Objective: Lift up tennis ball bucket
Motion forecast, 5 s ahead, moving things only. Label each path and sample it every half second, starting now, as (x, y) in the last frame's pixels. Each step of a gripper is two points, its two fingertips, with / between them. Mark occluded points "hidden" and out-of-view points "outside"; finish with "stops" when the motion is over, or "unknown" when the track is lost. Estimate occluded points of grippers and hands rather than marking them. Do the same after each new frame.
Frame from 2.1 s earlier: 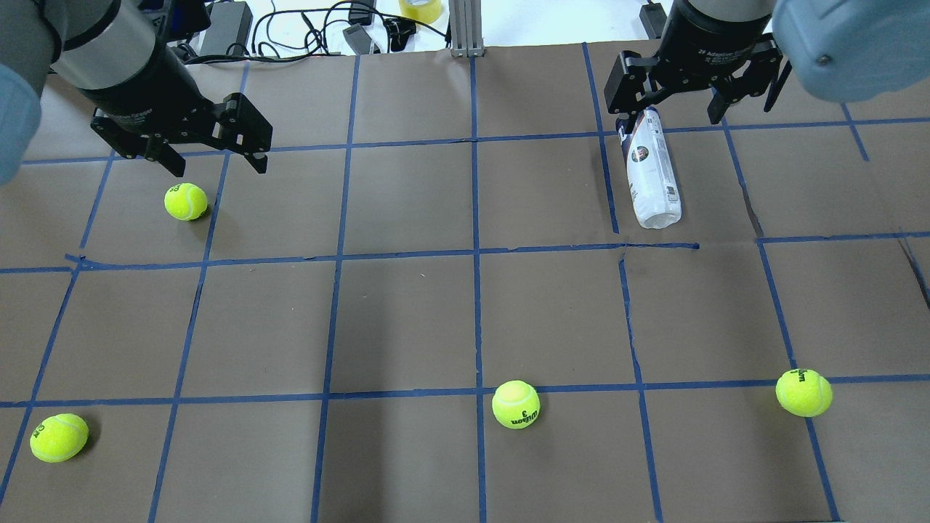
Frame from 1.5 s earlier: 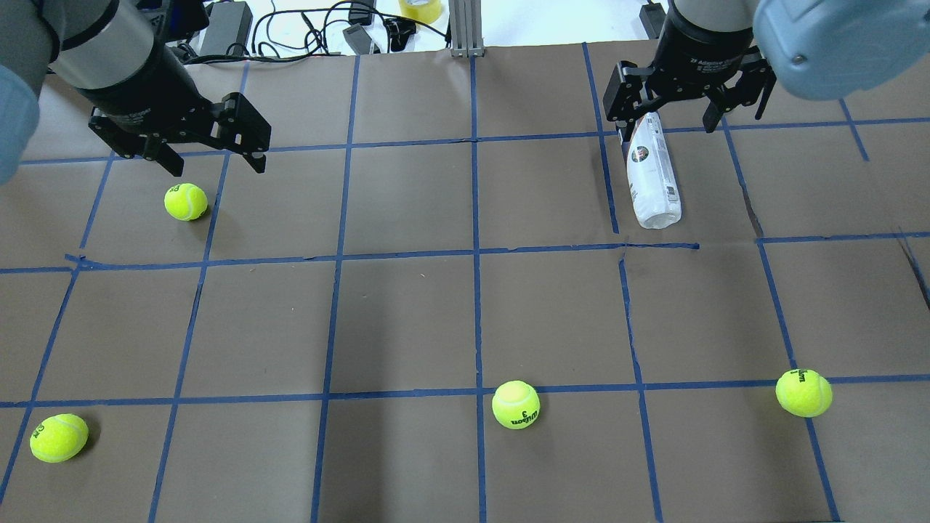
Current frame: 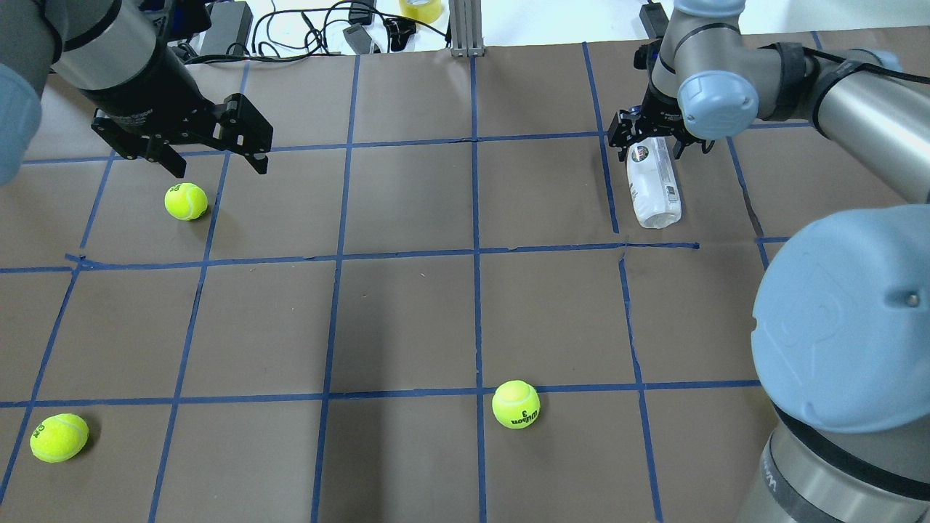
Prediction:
white and navy tennis ball can: (650, 167) (645, 167) (645, 167) (645, 166) (641, 163) (608, 159) (558, 163) (508, 168) (462, 175) (422, 196) (408, 210)
robot's left gripper: (187, 172)/(262, 168) (185, 175)/(260, 171) (185, 177)/(260, 173) (182, 179)/(258, 175) (181, 179)/(257, 175) (181, 179)/(256, 175) (173, 178)/(248, 173) (143, 170)/(217, 172) (113, 170)/(187, 173) (91, 171)/(165, 174) (86, 171)/(160, 173)
robot's right gripper: (624, 157)/(675, 155) (619, 172)/(667, 170) (619, 174)/(667, 172) (620, 175)/(663, 174) (624, 172)/(658, 171) (587, 169)/(620, 163) (535, 181)/(563, 163) (494, 185)/(513, 157) (456, 194)/(465, 160) (415, 220)/(418, 184) (406, 235)/(408, 198)

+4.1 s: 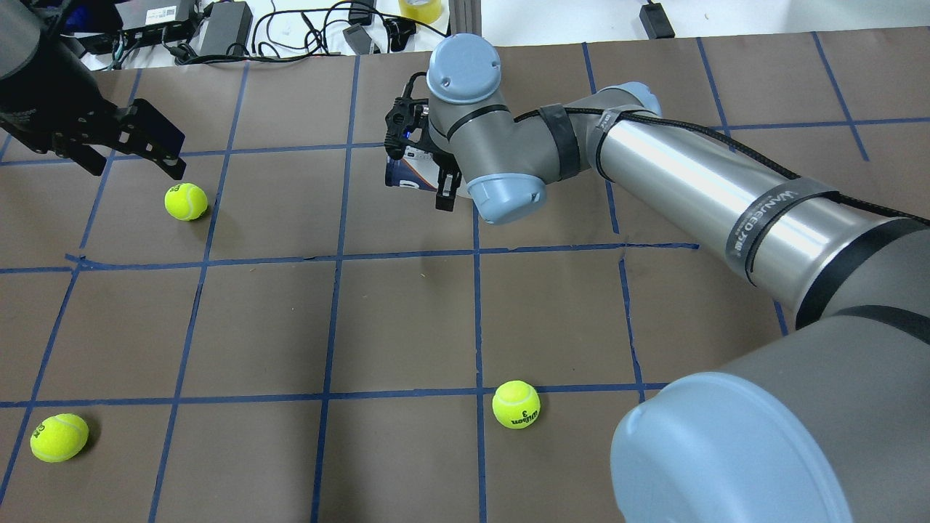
white and navy tennis ball can: (450, 177) (412, 202) (408, 211) stops
robot's left gripper: (106, 170)/(180, 173) (89, 171)/(163, 173) (86, 172)/(160, 174) (86, 172)/(161, 174) (87, 173)/(161, 175) (87, 173)/(161, 175) (99, 176)/(171, 177) (139, 179)/(204, 175) (208, 187)/(259, 177) (262, 193)/(303, 178) (294, 197)/(328, 180)
robot's right gripper: (446, 198)/(453, 163) (409, 225)/(412, 189) (406, 237)/(408, 199) (408, 243)/(410, 203) (408, 245)/(412, 199) (428, 228)/(437, 180) (520, 175)/(541, 127) (622, 154)/(659, 109) (638, 141)/(698, 110) (641, 131)/(717, 119) (644, 132)/(724, 130)

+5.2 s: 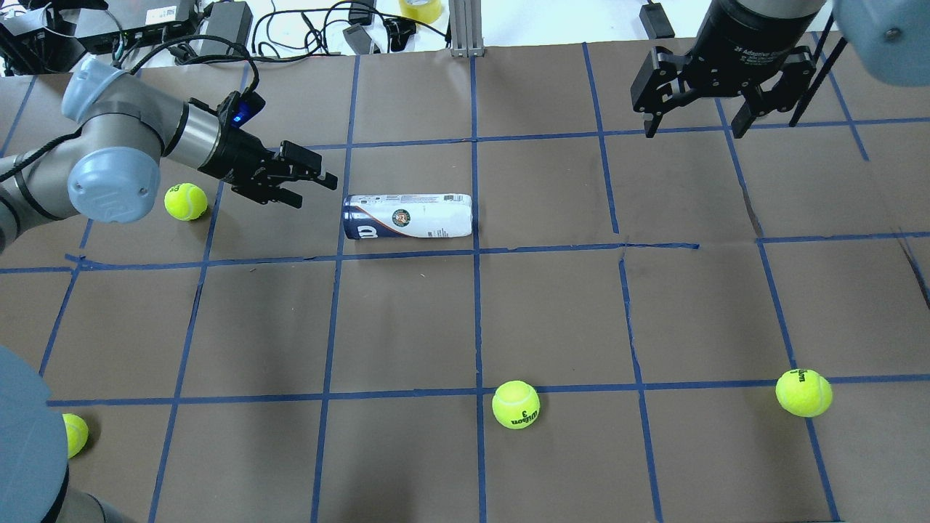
white and navy tennis ball can: (408, 216) (408, 216) (408, 216) (408, 216) (412, 214) (406, 203) (394, 177) (378, 170) (362, 164) (368, 167) (373, 168)
robot's left gripper: (303, 202)/(335, 185) (324, 208)/(353, 189) (342, 213)/(371, 196) (348, 218)/(376, 202) (357, 218)/(376, 207) (361, 202)/(367, 198) (362, 158)/(364, 156) (358, 130)/(358, 130) (360, 140)/(360, 140) (359, 148)/(371, 148) (338, 137)/(387, 139)
robot's right gripper: (652, 131)/(732, 132) (667, 139)/(747, 137) (675, 138)/(757, 135) (679, 137)/(761, 134) (679, 136)/(761, 134) (680, 135)/(762, 133) (680, 135)/(762, 134) (680, 135)/(763, 133) (684, 134)/(767, 132) (694, 132)/(777, 130) (694, 132)/(777, 131)

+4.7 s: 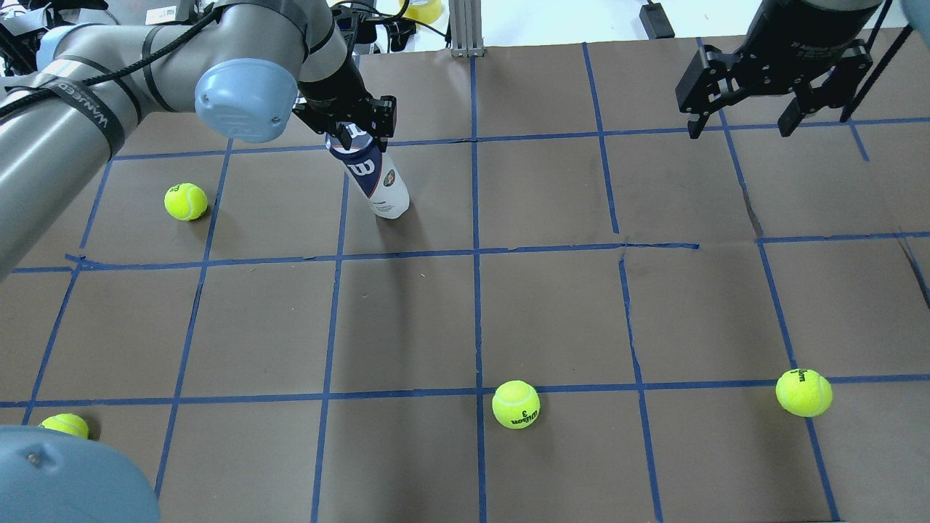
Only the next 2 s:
robot's left gripper: (357, 147)/(375, 148) (330, 129)/(388, 131) (288, 103)/(355, 102) (182, 113)/(257, 113) (154, 152)/(228, 153)

